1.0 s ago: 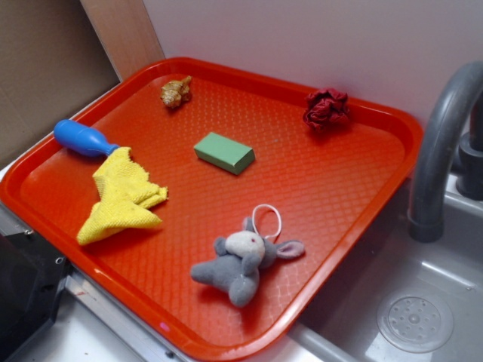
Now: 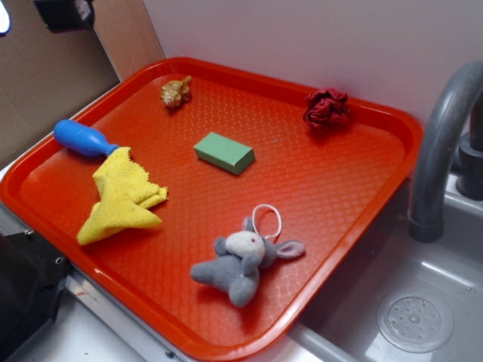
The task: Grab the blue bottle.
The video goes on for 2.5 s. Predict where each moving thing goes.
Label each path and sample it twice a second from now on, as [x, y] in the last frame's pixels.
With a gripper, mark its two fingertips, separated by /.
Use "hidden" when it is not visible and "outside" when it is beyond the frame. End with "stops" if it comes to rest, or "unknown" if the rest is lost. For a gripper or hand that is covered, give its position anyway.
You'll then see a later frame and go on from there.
robot's right gripper: [6, 27]/[73, 24] outside/[64, 54] [30, 109]/[85, 90] [62, 125]/[110, 107] [71, 152]/[119, 136] [86, 132]/[128, 125]

